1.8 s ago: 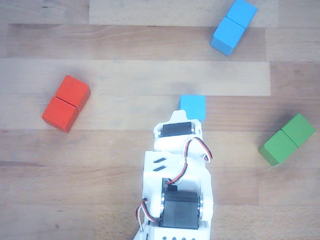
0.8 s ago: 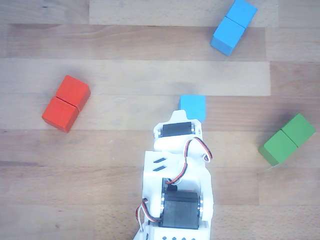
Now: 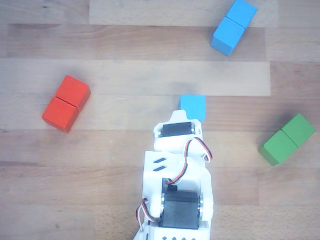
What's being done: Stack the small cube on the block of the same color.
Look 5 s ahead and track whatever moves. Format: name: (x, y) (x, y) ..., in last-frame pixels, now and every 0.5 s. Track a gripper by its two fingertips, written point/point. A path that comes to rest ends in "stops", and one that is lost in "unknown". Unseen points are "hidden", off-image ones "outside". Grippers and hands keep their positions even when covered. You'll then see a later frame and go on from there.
white robot gripper: (178, 115)/(178, 121) (183, 95)/(183, 103) (186, 81)/(186, 92) (190, 83)/(190, 111) (195, 87)/(193, 124) (194, 86)/(192, 124) (194, 89)/(192, 124) (194, 93)/(193, 125) (194, 98)/(193, 121) (195, 93)/(194, 117) (202, 53)/(200, 78)

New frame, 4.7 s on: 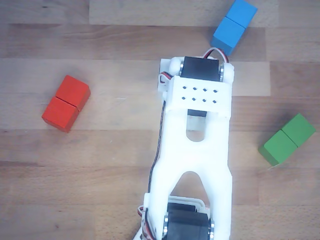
white robot gripper: (197, 90)/(195, 114) (206, 29)/(204, 54) (240, 9)/(237, 34) (239, 13)/(235, 38) (240, 10)/(236, 38) (241, 7)/(236, 39) (252, 8)/(245, 41) (291, 22)/(278, 54) (273, 43)/(261, 74) (202, 91)/(198, 116) (168, 119)/(169, 128)

